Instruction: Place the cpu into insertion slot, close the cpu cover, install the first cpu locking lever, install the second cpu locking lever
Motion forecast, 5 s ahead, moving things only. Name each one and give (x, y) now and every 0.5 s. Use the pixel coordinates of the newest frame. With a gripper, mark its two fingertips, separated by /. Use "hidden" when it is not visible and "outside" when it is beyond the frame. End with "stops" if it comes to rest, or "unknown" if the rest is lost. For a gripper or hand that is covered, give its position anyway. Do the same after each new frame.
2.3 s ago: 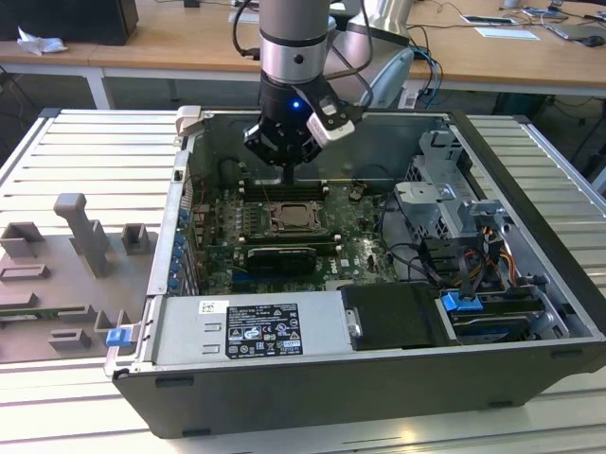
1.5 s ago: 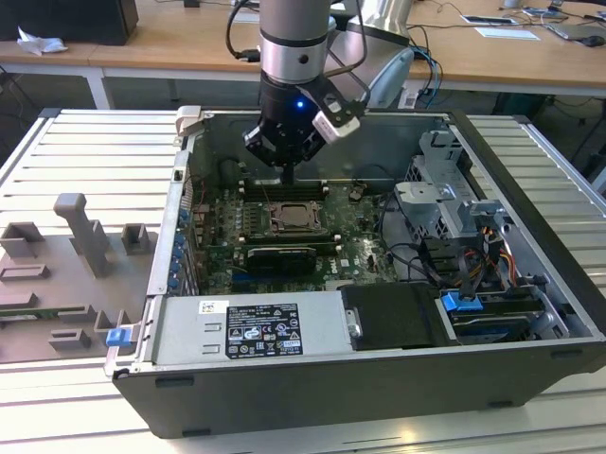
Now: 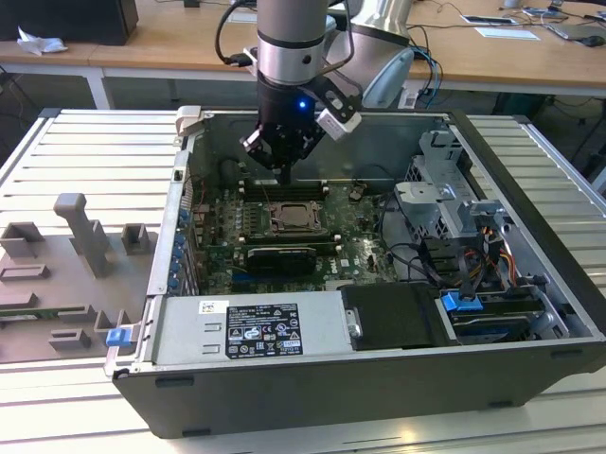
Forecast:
gripper: (283, 185)/(283, 185) (284, 186)/(283, 186) (284, 187)/(284, 187) (279, 188)/(278, 188) (273, 189)/(273, 190) (266, 190)/(266, 190) (256, 190)/(255, 190) (252, 187)/(252, 187) (251, 182)/(251, 182) (258, 182)/(258, 182) (270, 182)/(270, 182)

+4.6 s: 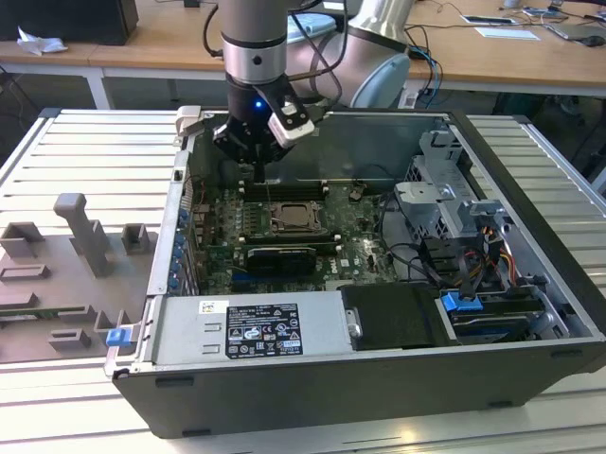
metal cpu locking lever: (268, 193) (277, 192) (290, 195) stops
gripper: (261, 182)/(261, 182) (273, 182)/(273, 182) (288, 182)/(288, 182) (289, 183)/(288, 183) (288, 185)/(288, 185) stops

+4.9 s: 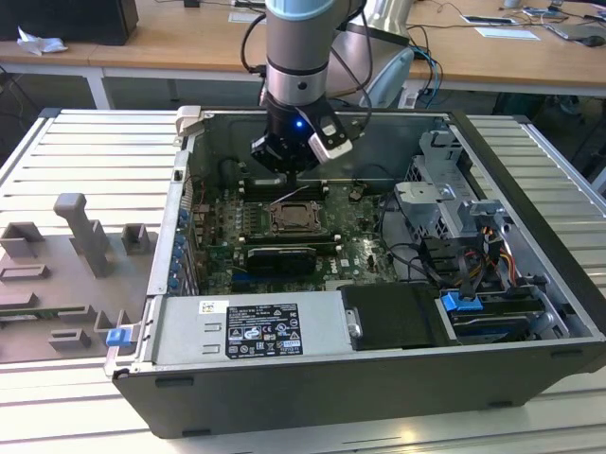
gripper: (291, 188)/(290, 188) (293, 189)/(292, 189) (295, 190)/(294, 190) (297, 192)/(297, 192) (300, 194)/(300, 194) (301, 195)/(301, 195) (302, 197)/(302, 197) (303, 199)/(302, 199) stops

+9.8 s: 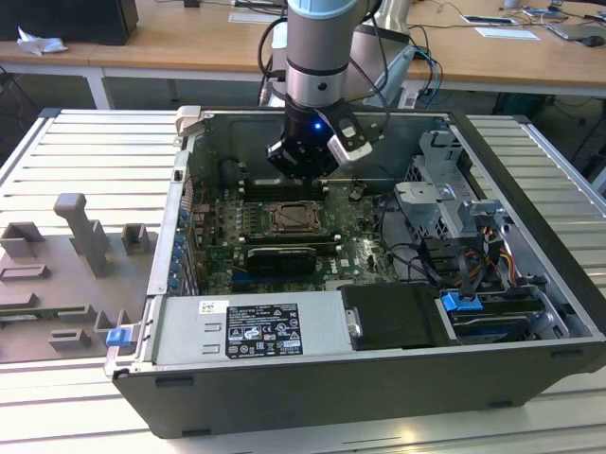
gripper: (306, 195)/(305, 195) (306, 196)/(305, 196) (306, 198)/(306, 198) (306, 198)/(306, 198) (306, 195)/(306, 195) (307, 199)/(307, 199) (308, 203)/(307, 203) (308, 207)/(308, 207) (308, 210)/(308, 210) (309, 215)/(308, 215) (309, 217)/(309, 217)

